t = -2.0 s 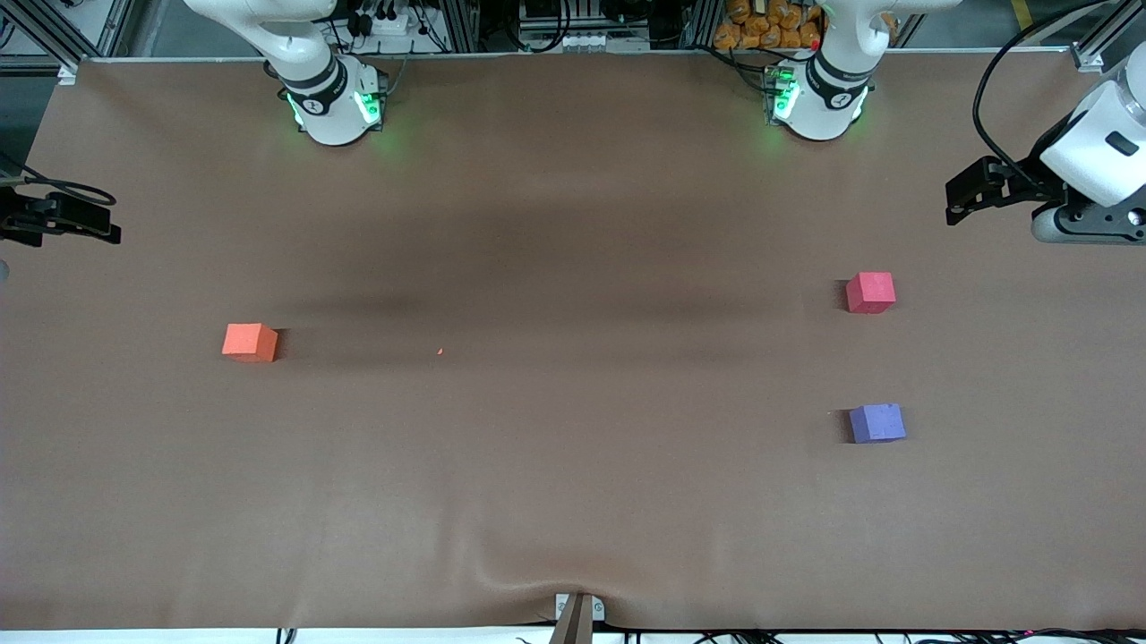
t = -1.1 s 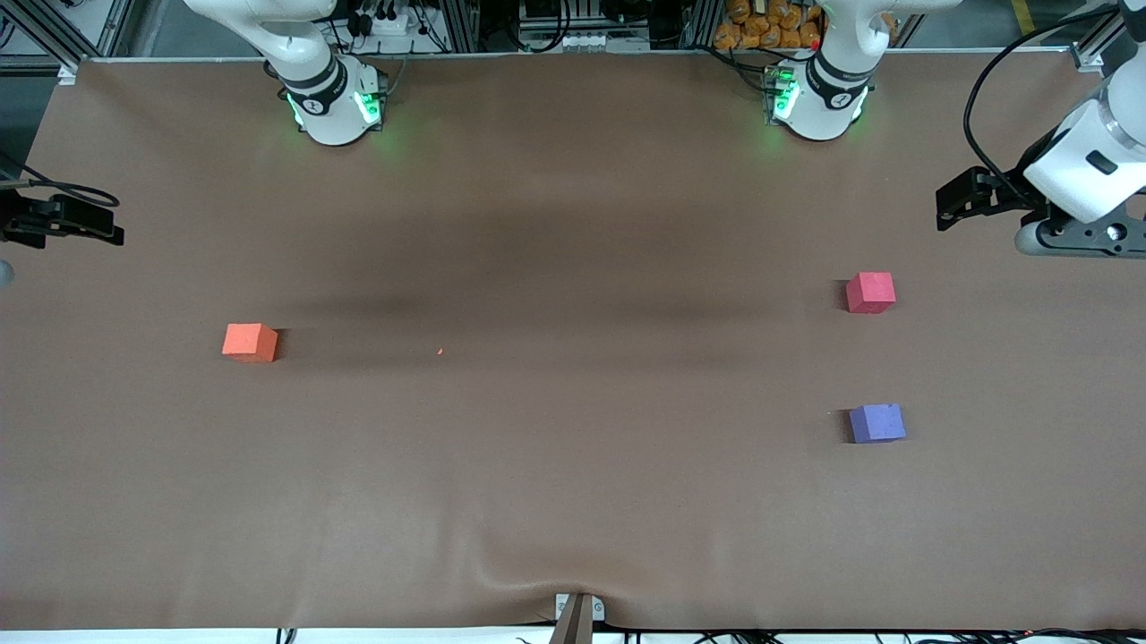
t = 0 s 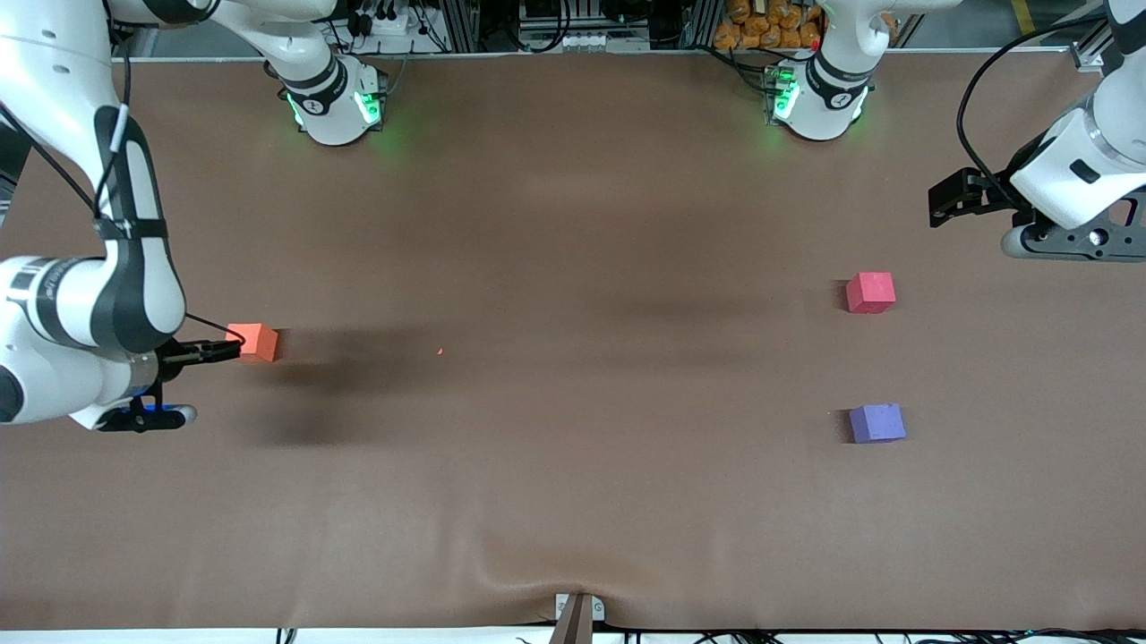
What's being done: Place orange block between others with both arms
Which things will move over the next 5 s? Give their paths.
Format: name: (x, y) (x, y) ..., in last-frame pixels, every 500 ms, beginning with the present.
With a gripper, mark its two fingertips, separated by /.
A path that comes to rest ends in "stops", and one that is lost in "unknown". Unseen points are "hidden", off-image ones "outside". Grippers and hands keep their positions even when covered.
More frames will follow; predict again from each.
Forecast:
orange block: (251, 342) (251, 342) (251, 342) (251, 342) (252, 342) (247, 344) (264, 355) (337, 360) (432, 367) (489, 359) (547, 351)
robot's right gripper: (183, 347)/(235, 345) (196, 361)/(245, 361) (207, 367)/(254, 367) (217, 360)/(263, 360) (228, 355)/(271, 353) (234, 356)/(262, 355) (252, 368)/(277, 366) (328, 376)/(352, 370) (417, 382)/(442, 373) (503, 365)/(529, 359) (545, 357)/(570, 355)

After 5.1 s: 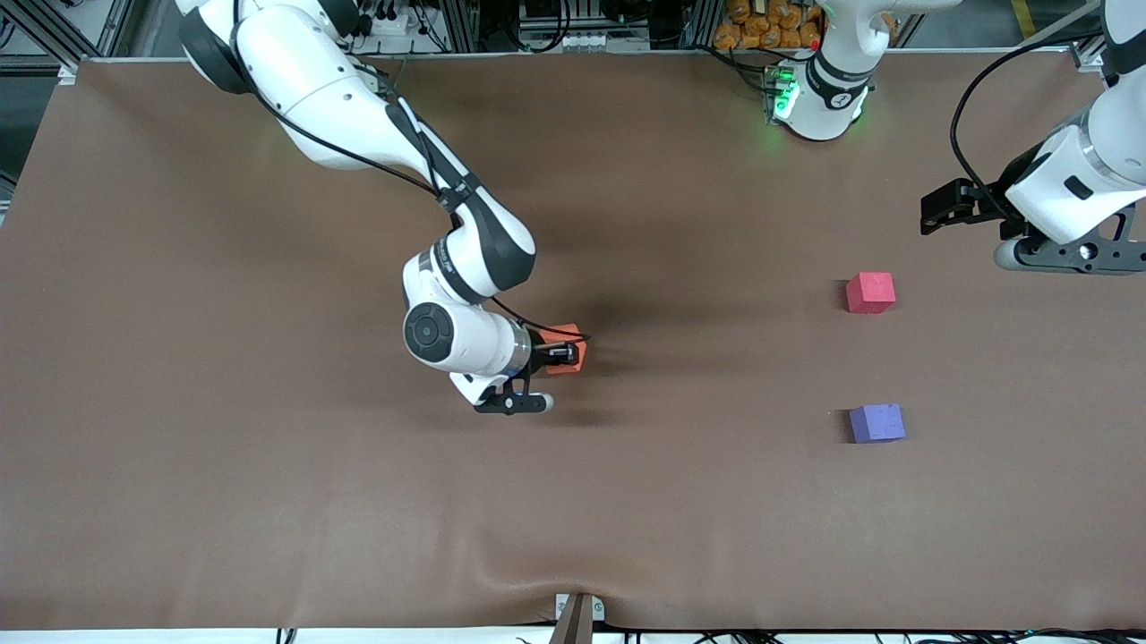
orange block: (562, 349) (572, 366) (578, 372) stops
robot's left gripper: (925, 229)/(998, 232) (919, 239)/(990, 243) (913, 249)/(984, 251) (814, 292)/(879, 291) (669, 350)/(726, 346) (575, 382)/(625, 372) (568, 383)/(605, 354) (569, 380)/(595, 344) (568, 387)/(594, 352) (567, 390)/(594, 357) (570, 389)/(587, 369)
robot's right gripper: (548, 360)/(573, 358) (542, 365)/(578, 364) (499, 357)/(546, 356) (340, 311)/(401, 310) (117, 281)/(183, 273) (63, 262)/(137, 255) (55, 261)/(131, 254) (60, 260)/(135, 253) (72, 260)/(148, 252) (81, 261)/(156, 251) (89, 261)/(164, 251)

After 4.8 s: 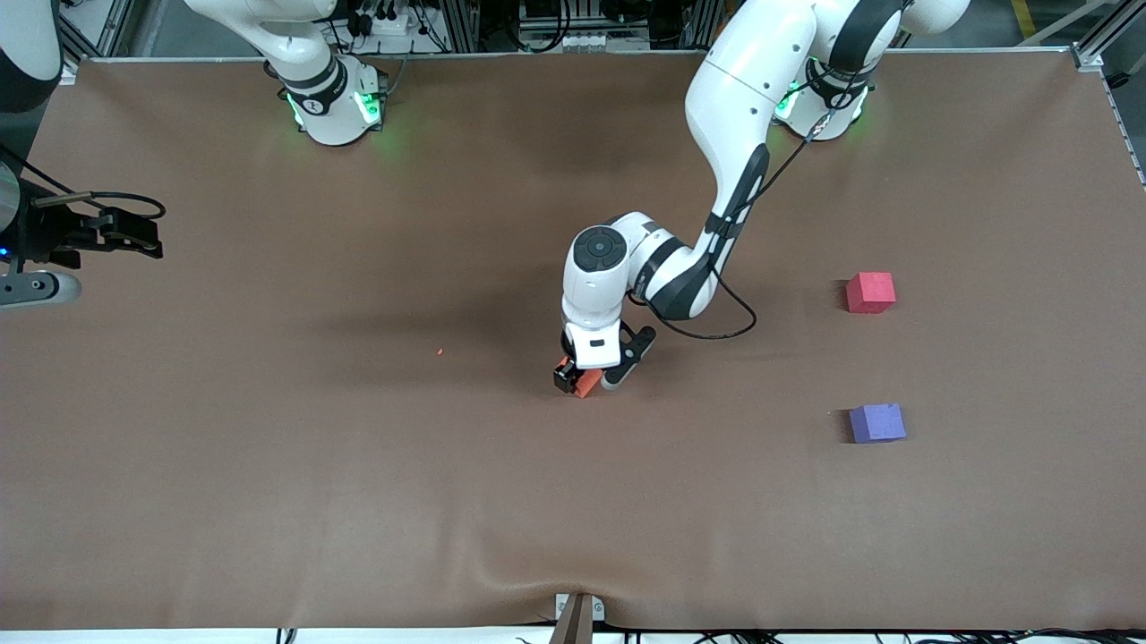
orange block: (578, 372) (591, 382) (667, 369) (743, 357) (816, 345) (859, 344) (869, 349) stops
robot's left gripper: (570, 388)/(591, 362) (582, 395)/(598, 375) (645, 401)/(665, 381) (719, 389)/(742, 371) (804, 356)/(831, 345) (846, 351)/(874, 347) (873, 351)/(900, 351) (857, 355)/(883, 357) stops

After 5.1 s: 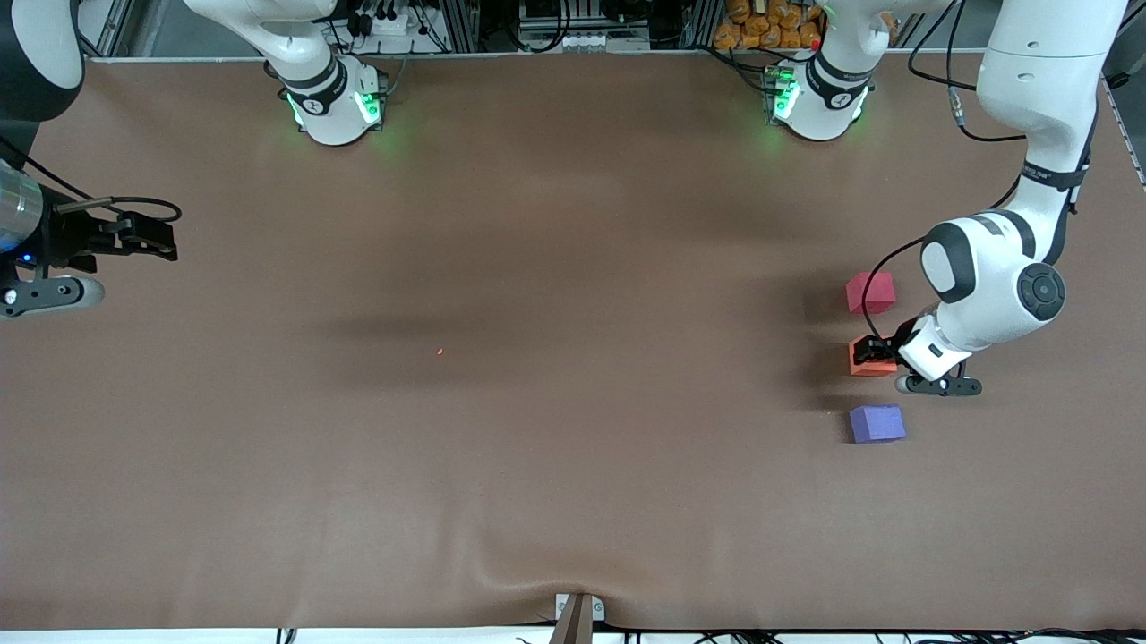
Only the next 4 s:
robot's left gripper: (858, 360)/(887, 362) (853, 359)/(897, 362) (880, 348)/(929, 354) (925, 305)/(985, 309) (956, 253)/(1026, 259) (1003, 192)/(1085, 197) (1004, 184)/(1086, 186) (998, 180)/(1080, 182) (990, 180)/(1071, 182)
robot's right gripper: (98, 265)/(172, 253) (98, 265)/(171, 253) (99, 254)/(172, 242) (96, 239)/(169, 223) (86, 234)/(158, 220) (84, 233)/(156, 219) (59, 240)/(137, 229) (57, 221)/(136, 211) (45, 209)/(122, 200)

